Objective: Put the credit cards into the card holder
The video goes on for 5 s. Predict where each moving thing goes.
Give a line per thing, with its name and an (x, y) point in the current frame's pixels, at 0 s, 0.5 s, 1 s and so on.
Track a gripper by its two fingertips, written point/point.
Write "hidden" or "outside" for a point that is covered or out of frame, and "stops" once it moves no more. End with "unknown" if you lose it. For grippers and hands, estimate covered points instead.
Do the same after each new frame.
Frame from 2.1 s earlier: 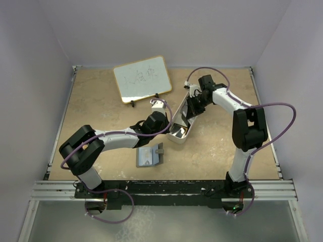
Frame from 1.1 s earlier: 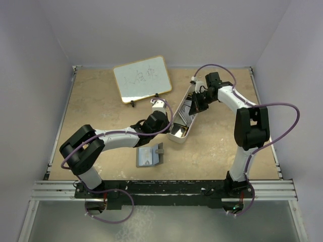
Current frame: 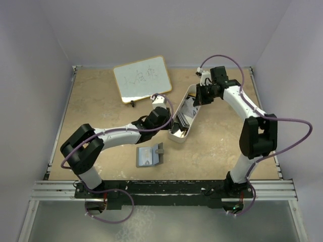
silver credit card: (189, 106) (187, 106) (163, 126) (158, 122) (154, 128) (150, 136) (149, 143) (148, 147) (147, 150) (147, 153) (147, 155)
robot's left gripper: (169, 120)/(173, 120) (154, 107)/(162, 104) (148, 124)/(155, 121) (153, 130)/(157, 125) (153, 127)/(153, 127) (148, 139)/(149, 139) (146, 145)/(146, 145) (145, 148)/(145, 148) (145, 149)/(146, 149) (146, 152)/(146, 152) (146, 156)/(146, 156)
robot's right gripper: (194, 105)/(194, 105) (188, 107)/(188, 107) (166, 125)/(166, 125) (162, 122)/(162, 122) (160, 126)/(160, 126) (161, 135)/(165, 136) (158, 150)/(163, 149) (154, 154)/(160, 152) (159, 154)/(164, 152) (164, 159)/(168, 158) (163, 159)/(167, 158)

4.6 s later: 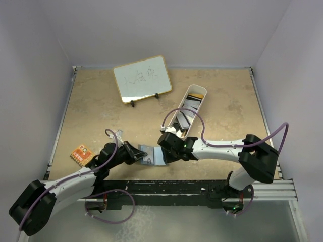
blue and grey card holder: (152, 156) (152, 156) (152, 156) (151, 156) (151, 156) (150, 156) (150, 156) (149, 155) (145, 154) (141, 153) (140, 152)
silver credit card: (147, 154) (147, 155) (146, 155) (146, 155) (146, 155) (145, 156) (145, 156) (143, 156) (140, 155) (135, 154) (134, 153)
robot's left gripper: (146, 154)/(147, 153) (146, 156)/(147, 156) (147, 156)/(147, 156) (148, 157)/(148, 157) (147, 155)/(147, 154) (148, 157)/(148, 157) (148, 158)/(148, 158) (152, 156)/(153, 156) (146, 155)/(152, 152) (141, 153)/(147, 151) (137, 150)/(143, 148)
robot's right gripper: (164, 160)/(168, 158) (164, 159)/(167, 158) (163, 159)/(166, 158) (163, 159)/(166, 159) (162, 159)/(165, 158) (162, 159)/(165, 158) (162, 159)/(164, 159) (162, 159)/(165, 159) (163, 160)/(166, 160) (160, 158)/(166, 157) (150, 151)/(160, 149)

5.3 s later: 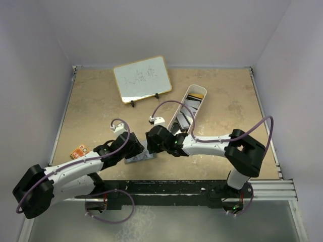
blue and grey card holder: (140, 152) (141, 152) (145, 151) (150, 151) stops
silver credit card: (134, 153) (134, 152) (139, 150) (144, 151) stops
robot's left gripper: (136, 150)/(143, 147) (140, 150)/(147, 147) (148, 149)/(153, 147) (152, 145)/(158, 141) (140, 143)/(148, 139) (139, 144)/(146, 138) (139, 147)/(145, 141) (140, 147)/(146, 140) (140, 148)/(146, 142) (142, 147)/(147, 141) (145, 146)/(148, 139)
robot's right gripper: (148, 148)/(156, 145) (154, 151)/(159, 150) (159, 151)/(161, 151) (167, 151)/(168, 151) (168, 149)/(173, 148) (157, 142)/(163, 141) (151, 148)/(154, 148) (151, 151)/(153, 151) stops

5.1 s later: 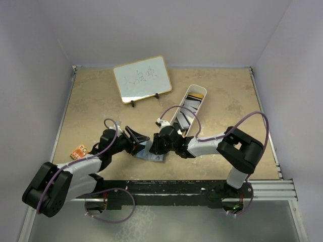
silver credit card: (145, 150) (150, 149) (156, 150) hidden hidden hidden hidden hidden hidden hidden hidden
robot's left gripper: (146, 146)/(149, 138) (152, 146)/(156, 139) (154, 145)/(159, 139) (159, 147)/(164, 141) (155, 144)/(163, 138) (134, 140)/(144, 135) (130, 144)/(140, 139) (137, 141)/(145, 136) (140, 139)/(148, 135) stops
robot's right gripper: (150, 150)/(152, 150) (156, 150)/(158, 149) (159, 150)/(162, 149) (168, 143)/(172, 142) (173, 134)/(180, 132) (176, 119)/(185, 115) (184, 111)/(193, 105) (181, 115)/(189, 110) (176, 121)/(187, 115) (179, 120)/(184, 117) (179, 119)/(185, 117)

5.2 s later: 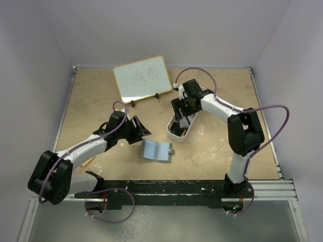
robot's left gripper: (143, 138)/(150, 133) (147, 136)/(154, 132) (147, 136)/(154, 131) (154, 135)/(161, 131) (156, 135)/(163, 131) (157, 133)/(163, 129) (157, 132)/(164, 129) (157, 133)/(164, 129) (158, 133)/(164, 129) (159, 130)/(165, 126) (159, 126)/(165, 123)
robot's right gripper: (176, 119)/(187, 114) (177, 120)/(184, 117) (182, 118)/(182, 118) (181, 113)/(190, 109) (184, 113)/(194, 108) (187, 112)/(198, 106) (189, 111)/(196, 107) (193, 107)/(197, 106) (187, 110)/(195, 104) (189, 108)/(191, 107) (180, 109)/(190, 107)

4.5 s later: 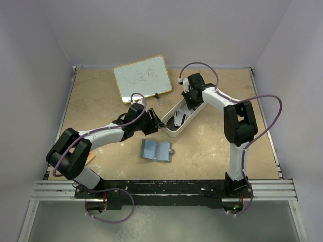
white oblong tray: (187, 111) (187, 111) (187, 111) (187, 111) (187, 111) (187, 111) (187, 113) (186, 115) (186, 116) (182, 117) (181, 115)
robot's left gripper: (159, 130)/(165, 126) (159, 125)/(165, 122) (157, 124)/(164, 121) (156, 127)/(162, 124) (157, 124)/(163, 121) (159, 124)/(165, 122) (162, 121)/(163, 120) (159, 122)/(160, 122) (159, 122)/(160, 121) (152, 117)/(153, 117) (152, 117)/(153, 117)
robot's right gripper: (189, 108)/(190, 108) (179, 110)/(189, 107) (174, 119)/(186, 116) (176, 118)/(180, 117) (180, 119)/(182, 119) (176, 115)/(188, 113) (172, 118)/(182, 118) (168, 121)/(173, 121) (167, 123)/(175, 123) (174, 113)/(184, 111) (167, 115)/(176, 112)

